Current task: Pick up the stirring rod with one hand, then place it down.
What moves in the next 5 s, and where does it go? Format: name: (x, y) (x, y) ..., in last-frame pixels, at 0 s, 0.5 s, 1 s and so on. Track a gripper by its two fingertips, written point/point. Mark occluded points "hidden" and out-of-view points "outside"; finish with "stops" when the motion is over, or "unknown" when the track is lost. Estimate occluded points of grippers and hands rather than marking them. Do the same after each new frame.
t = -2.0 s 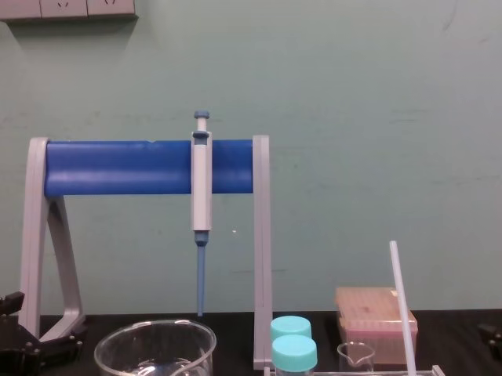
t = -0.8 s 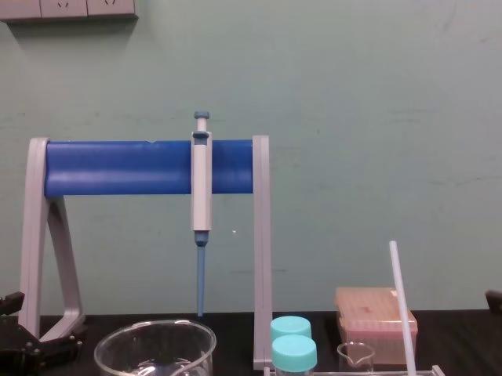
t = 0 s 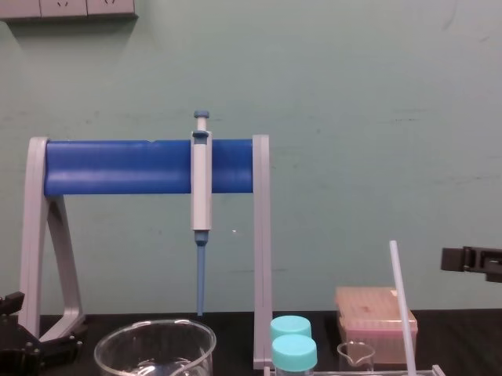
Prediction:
white translucent stirring rod: (409, 347) (409, 347) (409, 347) (409, 347) (409, 347) (410, 346) (411, 344) (413, 328) (415, 289) (418, 250) (421, 228)
right black gripper: (444, 259)/(486, 262) (420, 275)/(458, 295) (406, 284)/(444, 300) (386, 287)/(423, 303) (373, 290)/(411, 305) (377, 291)/(406, 302) (389, 291)/(403, 296) (396, 277)/(401, 278) (397, 240)/(402, 240) (397, 203)/(402, 202) (401, 181)/(405, 180)

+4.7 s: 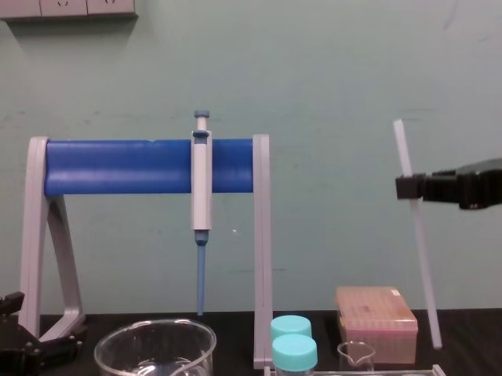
white translucent stirring rod: (419, 234) (423, 223) (426, 212) (429, 204) stops
right black gripper: (398, 188)/(402, 186) (402, 177)/(407, 175) (407, 165)/(412, 164) (411, 156)/(416, 155) stops

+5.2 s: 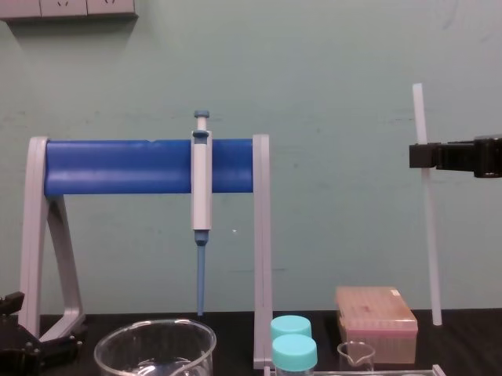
white translucent stirring rod: (429, 204) (429, 204) (425, 221) (421, 239) (417, 261) (409, 287) (406, 320) (407, 333) (394, 342) stops
right black gripper: (411, 156)/(416, 155) (411, 156)/(416, 155) (409, 174)/(413, 172) (406, 191)/(411, 189) (402, 212)/(407, 210) (395, 240)/(399, 238) (390, 276)/(395, 273) (386, 290)/(391, 287) (373, 285)/(388, 276) (387, 251)/(420, 233) (435, 276)/(487, 256)

